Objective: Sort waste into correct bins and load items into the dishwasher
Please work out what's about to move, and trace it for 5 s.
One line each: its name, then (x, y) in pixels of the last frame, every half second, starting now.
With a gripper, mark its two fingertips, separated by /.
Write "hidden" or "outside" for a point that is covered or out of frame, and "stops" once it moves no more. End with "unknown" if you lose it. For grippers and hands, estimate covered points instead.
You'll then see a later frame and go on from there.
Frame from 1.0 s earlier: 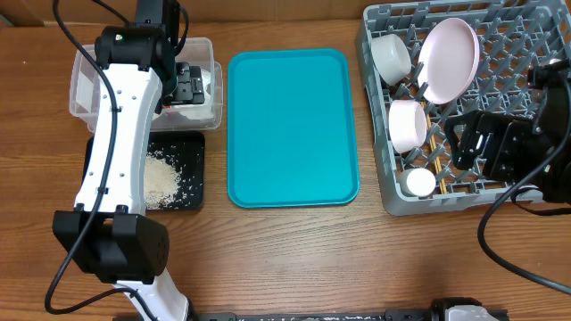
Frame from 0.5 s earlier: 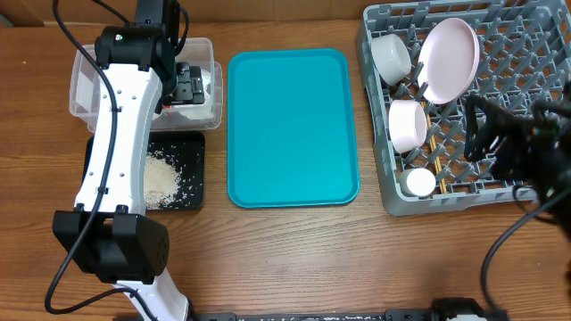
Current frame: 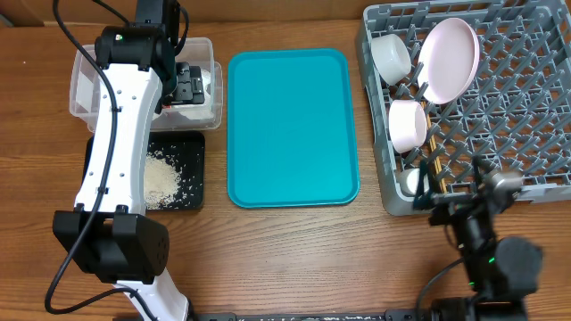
robot's left gripper: (138, 99)/(188, 95) (138, 99)/(188, 95) (138, 99)/(188, 95) (138, 99)/(188, 95) (142, 69)/(196, 64) (135, 113)/(187, 103) (143, 175)/(191, 168) (148, 193)/(195, 187) stops
robot's right gripper: (422, 164)/(472, 157) (403, 186)/(448, 176) (398, 189)/(442, 179) stops

